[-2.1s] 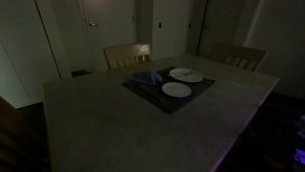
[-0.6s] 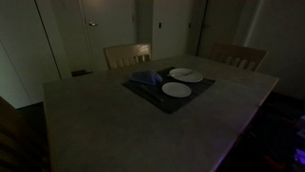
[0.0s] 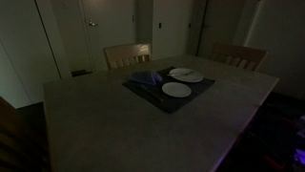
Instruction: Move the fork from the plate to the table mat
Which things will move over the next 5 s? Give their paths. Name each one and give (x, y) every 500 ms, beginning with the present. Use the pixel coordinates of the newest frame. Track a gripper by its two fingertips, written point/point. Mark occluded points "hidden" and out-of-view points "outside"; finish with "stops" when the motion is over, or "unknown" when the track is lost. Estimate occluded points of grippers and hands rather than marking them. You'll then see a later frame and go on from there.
gripper: outside (250, 10)/(243, 5) (241, 21)/(235, 19) (233, 33)/(226, 32) (230, 36)/(222, 34) (211, 39)/(200, 40) (203, 48)/(191, 48) (204, 47)/(191, 48) (203, 50)/(187, 50) (198, 57)/(182, 55) (197, 60)/(182, 59)

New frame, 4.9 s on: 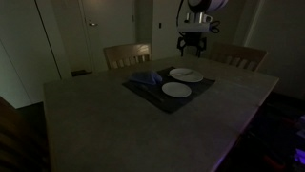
gripper: (198, 57)/(183, 56) (193, 68)/(179, 67) (189, 71)/(175, 69) (189, 72)/(177, 69) (188, 72)/(176, 69) (187, 72)/(176, 69) (186, 74)/(176, 70) (187, 77)/(178, 72) (185, 77)/(180, 74) (184, 76)/(183, 76) (183, 76)/(182, 76)

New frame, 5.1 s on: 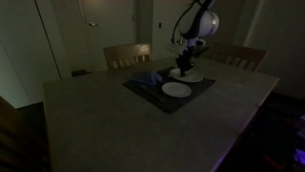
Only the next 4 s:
metal fork: (181, 74) (180, 73) (177, 71) (172, 68) (166, 68) (164, 71) (162, 74) stops
gripper: (183, 76)/(182, 75) (182, 75)/(181, 75) (179, 72)/(178, 72) (173, 65)/(171, 65) (165, 66)/(164, 66) (162, 71)/(161, 71) (161, 72)/(160, 72) (166, 72)/(160, 71) (169, 66)/(157, 63)

